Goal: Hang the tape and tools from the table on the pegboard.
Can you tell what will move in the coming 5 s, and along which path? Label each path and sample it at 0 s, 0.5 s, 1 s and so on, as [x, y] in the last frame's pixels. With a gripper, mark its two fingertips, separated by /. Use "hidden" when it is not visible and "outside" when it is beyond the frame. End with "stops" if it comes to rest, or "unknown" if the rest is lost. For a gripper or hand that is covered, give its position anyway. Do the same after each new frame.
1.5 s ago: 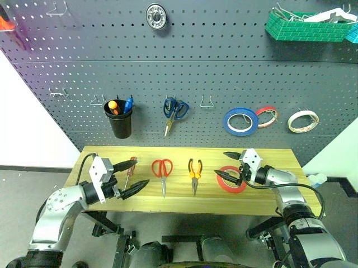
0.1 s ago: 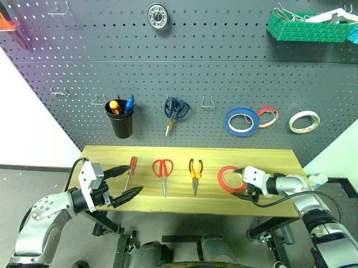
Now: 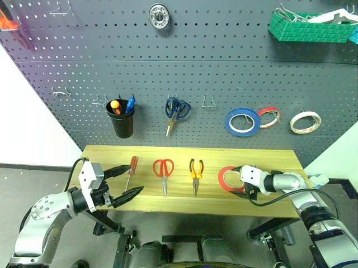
wide red tape roll: [233, 180] [234, 180] [235, 180] [239, 181] [238, 180] [239, 181] [240, 174] [242, 166] [244, 157] [287, 143] [300, 130]
orange-handled pliers: [196, 176] [197, 176] [198, 175] [201, 175] stops
red-handled scissors: [164, 174] [165, 174] [166, 174] [168, 172] stops
red-handled screwdriver: [131, 170] [132, 170] [133, 170] [136, 167] stops
left gripper: [131, 166]/[144, 186] [132, 167]/[145, 187] [133, 167]/[145, 188] [134, 166]/[147, 186] [138, 162]/[150, 183] [138, 160]/[151, 181] [138, 160]/[151, 180] [139, 159]/[151, 180] [139, 159]/[152, 179] [147, 151]/[159, 173] [152, 150]/[163, 171]
right gripper: [231, 170]/[229, 192] [235, 173]/[231, 194] [239, 176]/[233, 197] [241, 181]/[236, 198] [242, 184]/[238, 202] [241, 189]/[239, 195] [242, 182]/[239, 188] [242, 174]/[238, 179] [243, 166]/[238, 171] [278, 151]/[272, 154] [289, 137]/[281, 138]

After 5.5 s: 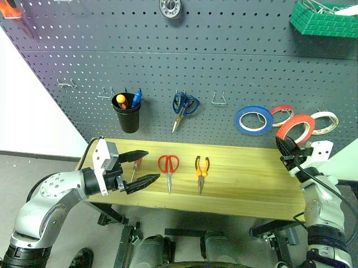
wide red tape roll: [296, 130] [291, 128] [286, 126] [282, 125] [288, 125] [290, 125] [293, 126] [296, 127] [298, 127] stops
orange-handled pliers: [202, 173] [201, 173] [200, 173] [200, 173] [202, 172] [203, 172] [204, 172] [205, 172] [205, 172] [208, 171] [209, 171]
left gripper: [149, 152]/[161, 175] [146, 155]/[158, 177] [143, 159]/[154, 181] [141, 161]/[152, 183] [139, 160]/[152, 182] [134, 160]/[148, 182] [130, 164]/[143, 186] [125, 169]/[139, 191] [119, 176]/[134, 201] [124, 167]/[140, 192] [121, 169]/[136, 193]
right gripper: [283, 136]/[276, 137] [279, 140]/[268, 141] [276, 144]/[258, 146] [252, 146]/[232, 149] [221, 148]/[203, 153] [216, 157]/[199, 158] [215, 161]/[198, 162] [213, 165]/[197, 166] [213, 166]/[197, 167] [212, 166]/[200, 167] [213, 166]/[201, 166]

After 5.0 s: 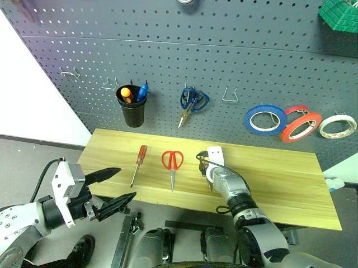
wide red tape roll: [301, 127] [301, 126] [300, 126] [299, 125] [299, 126] [295, 127] [293, 126] [292, 126] [290, 126] stops
orange-handled pliers: [209, 171] [204, 169] [205, 157] [213, 147] [222, 128] [233, 90] [233, 78] [235, 70] [235, 64] [230, 72] [227, 82]
left gripper: [121, 169]/[136, 193] [126, 167]/[141, 190] [125, 169]/[139, 192] [122, 170]/[135, 193] [123, 166]/[135, 188] [123, 160]/[136, 181] [127, 158]/[140, 178] [128, 151]/[143, 172] [129, 146]/[145, 166] [129, 142]/[146, 163] [129, 138]/[146, 161]
right gripper: [213, 166]/[201, 166] [209, 163]/[196, 165] [212, 151]/[198, 154] [219, 141]/[205, 146] [229, 122]/[214, 129] [241, 85]/[222, 90] [242, 73]/[222, 76] [244, 65]/[224, 67] [245, 58]/[225, 61] [240, 65]/[220, 70] [236, 74]/[217, 80]

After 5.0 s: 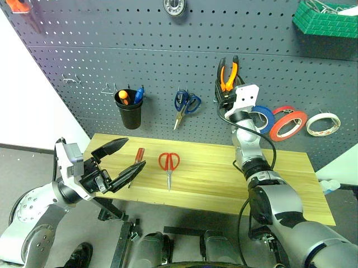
wide red tape roll: [288, 126] [288, 126] [288, 126] [287, 126] [289, 126] [287, 125] [285, 124] [284, 123] [281, 122] stops
orange-handled pliers: [227, 82] [225, 89] [222, 94] [221, 95] [222, 95] [220, 94] [218, 93] [217, 93] stops
left gripper: [129, 138]/[146, 161] [128, 142]/[144, 165] [128, 142]/[144, 164] [128, 141]/[144, 163] [129, 144]/[144, 166] [136, 144]/[151, 163] [143, 143]/[158, 160] [148, 142]/[163, 156] [145, 151]/[162, 161] [143, 157]/[163, 164] [154, 161]/[174, 165]
right gripper: [236, 74]/[217, 80] [234, 82]/[216, 87] [237, 84]/[211, 92] [237, 72]/[210, 80] [247, 59]/[219, 65] [263, 80]/[243, 93] [280, 102]/[267, 121] [296, 127]/[285, 152] [289, 148]/[284, 177] stops

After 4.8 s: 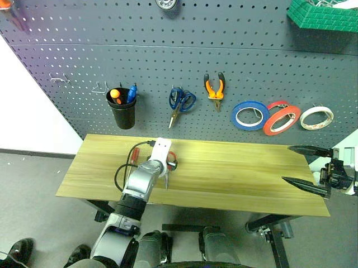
wide red tape roll: [282, 121] [283, 119] [285, 118] [286, 117] [289, 117] stops
orange-handled pliers: [215, 91] [216, 89] [217, 88] [219, 86] stops
red-handled scissors: [166, 166] [166, 165] [166, 164] [166, 163] [167, 162] [166, 162] [166, 161] [167, 154] [175, 149] [181, 137] [181, 131]
left gripper: [153, 157]/[176, 162] [154, 167]/[172, 169] [156, 165]/[173, 166] [157, 165]/[173, 166] [159, 165]/[174, 166] [163, 166]/[168, 166] [163, 165]/[167, 166] [163, 159]/[167, 160] [169, 152]/[173, 154] [174, 140]/[178, 142] [173, 133]/[179, 137]
right gripper: [288, 147]/[282, 178] [288, 146]/[281, 175] [288, 145]/[280, 173] [287, 146]/[279, 174] [289, 146]/[283, 175] [290, 143]/[284, 174] [290, 140]/[283, 169] [284, 142]/[281, 171] [284, 138]/[281, 166] [281, 134]/[279, 162] [292, 138]/[293, 164]

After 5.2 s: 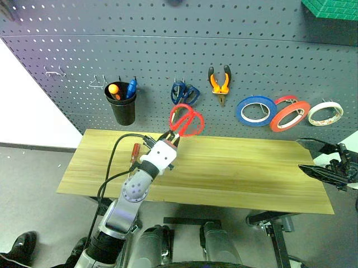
red-handled scissors: [181, 129] [177, 113] [177, 111] [182, 113] [178, 105] [180, 105] stops
left gripper: [173, 131]/[179, 135] [169, 116]/[176, 119] [170, 114]/[176, 117] [177, 116]/[182, 119] [163, 113]/[190, 123] [148, 134]/[173, 142] [130, 151]/[153, 157] [120, 152]/[142, 155] [121, 158]/[141, 160] [126, 159]/[140, 161] [132, 158]/[138, 160]
right gripper: [296, 140]/[298, 165] [300, 142]/[301, 165] [297, 141]/[299, 165] [296, 141]/[298, 165] [298, 139]/[299, 164] [293, 139]/[297, 165] [294, 139]/[298, 167] [302, 144]/[306, 171] [305, 148]/[310, 175] stops

